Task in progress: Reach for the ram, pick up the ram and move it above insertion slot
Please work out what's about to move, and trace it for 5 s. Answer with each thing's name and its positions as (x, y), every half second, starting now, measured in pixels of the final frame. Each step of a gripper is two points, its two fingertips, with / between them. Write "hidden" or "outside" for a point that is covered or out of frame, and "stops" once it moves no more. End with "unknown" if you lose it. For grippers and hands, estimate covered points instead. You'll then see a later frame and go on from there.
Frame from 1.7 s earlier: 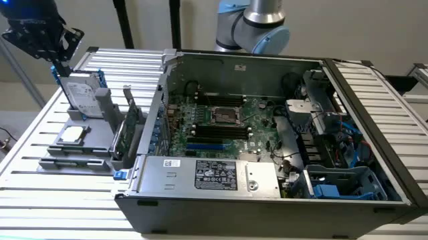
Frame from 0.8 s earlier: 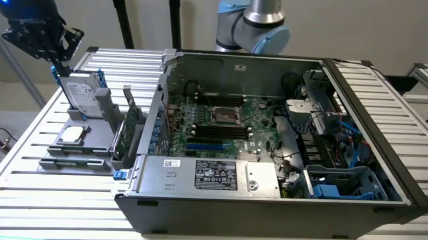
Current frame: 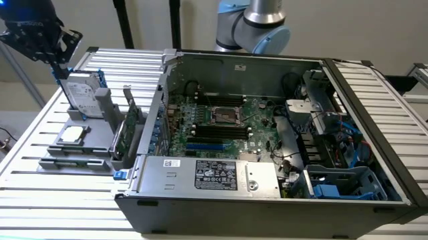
gripper: (65, 77)/(65, 77) (60, 84)/(59, 84) (54, 91)/(54, 91) (48, 100)/(48, 100) (44, 107)/(43, 107) stops

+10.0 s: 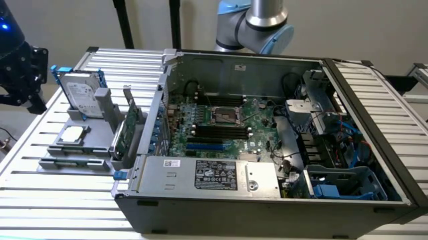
gripper: (40, 110)/(39, 111) (43, 108)/(36, 115) (46, 110)/(37, 118) (48, 113)/(40, 122) (50, 117)/(43, 125) (53, 120)/(45, 129) (55, 124)/(48, 132) (57, 127)/(50, 135) (59, 130)/(52, 138) (61, 133)/(54, 142) (63, 137)/(56, 145)

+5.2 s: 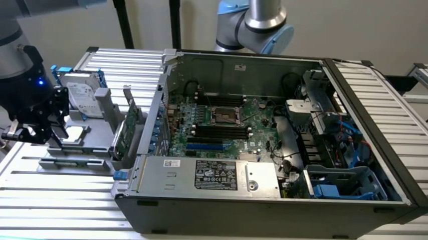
gripper: (63, 138)/(57, 146) (65, 141)/(59, 149) (67, 144)/(61, 152) (69, 146)/(63, 154) (70, 149)/(65, 157) (72, 151)/(67, 159) (73, 154)/(68, 162) (75, 156)/(70, 164) stops

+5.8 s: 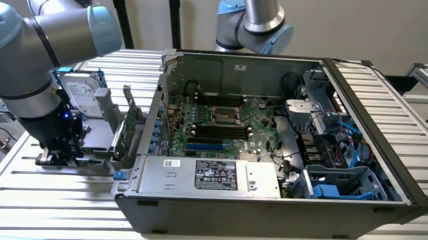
green RAM stick: (72, 163) (73, 161) (73, 161) (73, 161) (72, 160) (71, 158) (69, 155) (66, 152) (64, 147) (62, 141) (62, 135)
gripper: (78, 159)/(74, 166) (78, 161)/(75, 165) (77, 162)/(76, 163) (77, 162)/(76, 163) (76, 161)/(76, 163) (75, 160)/(75, 161) (74, 157)/(73, 158) (71, 153)/(70, 154) (67, 147)/(66, 149) (65, 141)/(64, 142) (65, 134)/(64, 135)

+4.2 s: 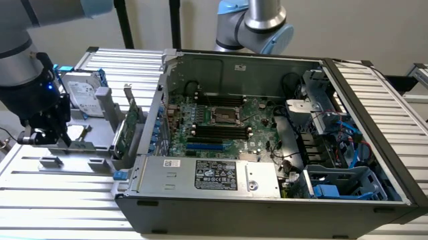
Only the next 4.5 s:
green RAM stick: (63, 145) (62, 138) (62, 132) (63, 124) (67, 117) (73, 111) (81, 106) (93, 105) (105, 103) (114, 102)
gripper: (66, 145)/(65, 146) (65, 138)/(64, 140) (66, 131)/(65, 133) (68, 124)/(67, 125) (72, 116)/(71, 117) (78, 109)/(78, 111) (87, 104)/(86, 106) (98, 101)/(98, 103) (111, 100)/(111, 102) (124, 100)/(124, 101)

